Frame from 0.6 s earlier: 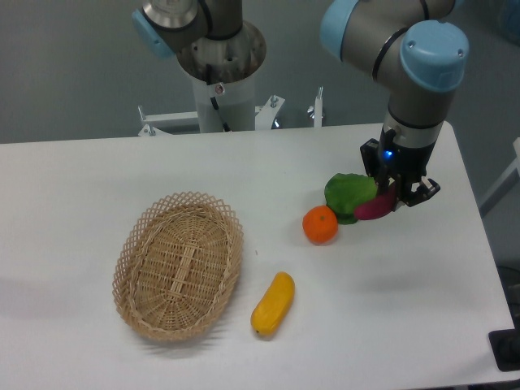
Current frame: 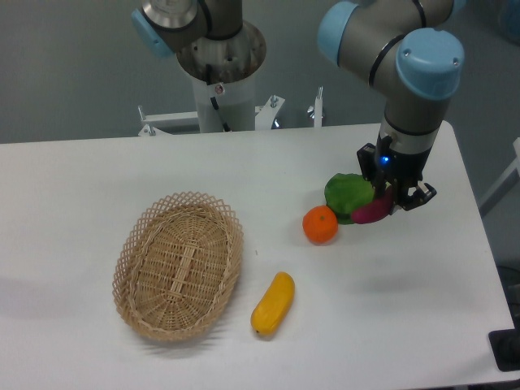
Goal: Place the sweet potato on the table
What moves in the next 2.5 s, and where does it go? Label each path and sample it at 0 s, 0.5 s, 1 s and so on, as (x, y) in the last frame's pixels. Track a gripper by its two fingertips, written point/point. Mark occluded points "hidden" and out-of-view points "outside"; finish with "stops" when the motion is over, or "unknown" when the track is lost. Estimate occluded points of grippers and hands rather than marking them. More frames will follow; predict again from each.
purple sweet potato: (373, 210) (357, 248) (342, 280) (329, 308) (325, 305) (326, 302)
gripper: (389, 208)/(380, 201) (371, 242)/(361, 236) (354, 294)/(343, 291) (343, 300)/(331, 296) (354, 300)/(321, 288) (382, 303)/(334, 288)

